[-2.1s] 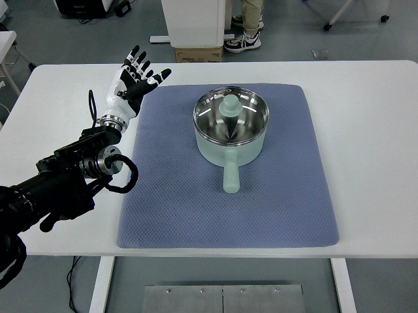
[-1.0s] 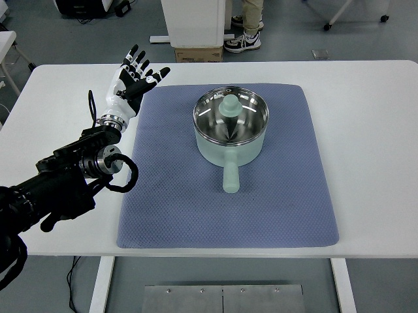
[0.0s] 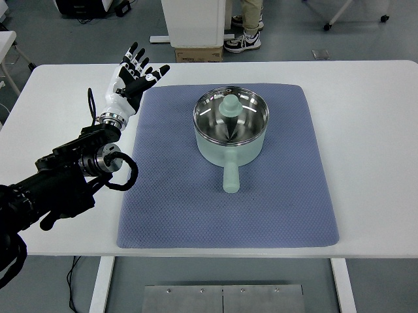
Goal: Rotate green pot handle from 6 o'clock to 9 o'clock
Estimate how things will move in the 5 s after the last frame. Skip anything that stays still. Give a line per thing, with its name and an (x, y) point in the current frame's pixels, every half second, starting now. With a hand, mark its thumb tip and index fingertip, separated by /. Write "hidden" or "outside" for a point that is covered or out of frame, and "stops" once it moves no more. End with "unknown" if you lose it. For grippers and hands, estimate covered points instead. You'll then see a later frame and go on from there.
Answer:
left robot hand: (168, 67)/(136, 44) (169, 59)/(137, 34) (171, 31)/(138, 7) (188, 3)/(151, 0) (210, 2)/(183, 0) (232, 18)/(226, 0) (251, 51)/(270, 1) (265, 87)/(309, 6) (249, 128)/(317, 77) (234, 164)/(321, 140) (226, 179)/(309, 172)

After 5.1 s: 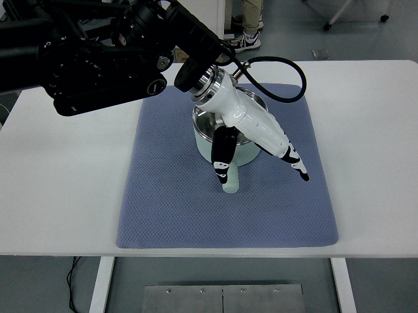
green pot with lid: (231, 130) (231, 130) (231, 130) (231, 130) (231, 130) (230, 130) (229, 130) (226, 130) (222, 129) (217, 127) (214, 126)
left robot hand: (224, 182)/(307, 179) (196, 182)/(272, 187) (193, 188)/(266, 197) (191, 195)/(261, 207) (188, 200)/(256, 216) (185, 202)/(251, 219) (177, 196)/(240, 214) (163, 186)/(224, 206) (145, 182)/(206, 203) (129, 175)/(189, 196) (111, 168)/(169, 190)

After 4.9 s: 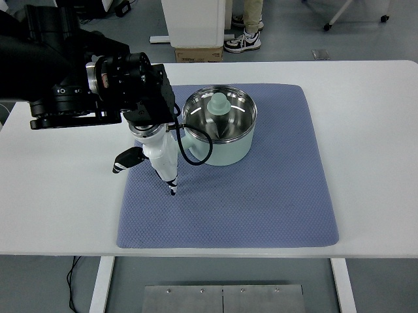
left robot hand: (115, 171)/(173, 194) (102, 159)/(159, 181) (90, 149)/(146, 170) (86, 146)/(143, 168) (81, 141)/(137, 162) (83, 142)/(139, 165) (86, 145)/(142, 170) (104, 156)/(161, 182) (180, 174)/(245, 181) (258, 144)/(335, 105) (267, 71)/(298, 7)

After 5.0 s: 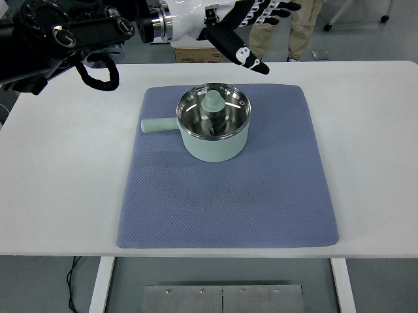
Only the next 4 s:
left robot hand: (267, 72)/(299, 7) (208, 40)/(196, 0) (168, 37)/(145, 1) (132, 41)/(103, 14) (124, 51)/(94, 32) (152, 65)/(123, 49) (162, 70)/(135, 54) (163, 72)/(135, 54) (163, 79)/(136, 60)

